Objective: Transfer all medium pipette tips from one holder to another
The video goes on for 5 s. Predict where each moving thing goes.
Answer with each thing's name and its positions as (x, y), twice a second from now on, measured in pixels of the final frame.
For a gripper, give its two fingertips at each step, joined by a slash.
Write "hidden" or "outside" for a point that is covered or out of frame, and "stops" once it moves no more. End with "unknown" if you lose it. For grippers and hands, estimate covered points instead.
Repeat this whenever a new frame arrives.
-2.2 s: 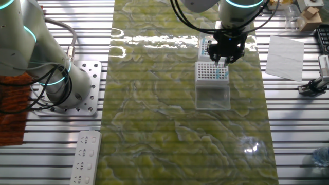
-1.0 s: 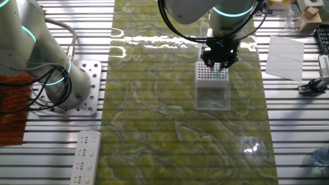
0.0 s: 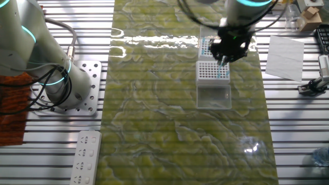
blue pipette tip: (220, 66) (225, 54) (229, 43) (231, 36) (230, 34) (227, 37) (226, 38) (224, 41) (223, 44) stops
gripper: (221, 63)/(223, 63) (226, 54)/(228, 54) (231, 40)/(232, 41) (232, 33)/(233, 33) (230, 32)/(232, 33) (227, 35)/(228, 36) (225, 35)/(227, 36) (225, 36)/(227, 36) (224, 37)/(228, 38) (226, 51)/(231, 52) (227, 64)/(232, 66)

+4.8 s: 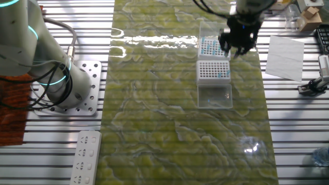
blue pipette tip: (228, 73) (228, 73) (227, 73) (227, 73) (230, 67) (234, 56) (239, 45) (237, 42) (233, 42) stops
gripper: (227, 60)/(233, 61) (227, 68)/(232, 69) (226, 71)/(231, 72) (226, 72)/(229, 73) (227, 66)/(229, 66) (238, 49)/(239, 49) (240, 40)/(241, 40) (236, 40)/(238, 41) (233, 41)/(234, 41) (231, 40)/(232, 41) (230, 40)/(231, 41)

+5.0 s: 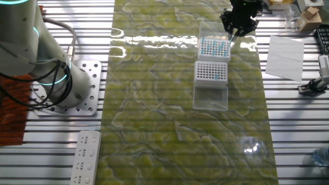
blue pipette tip: (230, 42) (229, 44) (228, 48) hidden hidden hidden hidden hidden hidden (228, 49) (228, 49)
blue pipette tip: (216, 77) (216, 77) (216, 77) (216, 77) (216, 77) (216, 77) (216, 77) (214, 77) (221, 65) (230, 48) (234, 36)
gripper: (230, 40)/(231, 41) (230, 43)/(231, 43) (230, 51)/(233, 52) (222, 66)/(233, 68) (213, 71)/(224, 74) (210, 75)/(221, 77) (210, 76)/(219, 78) (213, 76)/(218, 77) (220, 66)/(222, 66) (232, 44)/(234, 45) (235, 31)/(237, 32)

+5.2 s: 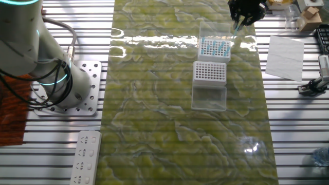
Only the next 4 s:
blue pipette tip: (235, 32) (232, 34) (231, 34) (230, 35) (230, 36) (229, 36) (229, 39) (228, 42) (228, 44)
gripper: (236, 30)/(237, 31) (231, 34)/(233, 34) (231, 35)/(232, 35) (230, 34)/(231, 35) (229, 34)/(231, 35) (229, 36)/(230, 36) (228, 37)/(231, 39) (219, 41)/(227, 45) (209, 41)/(210, 41)

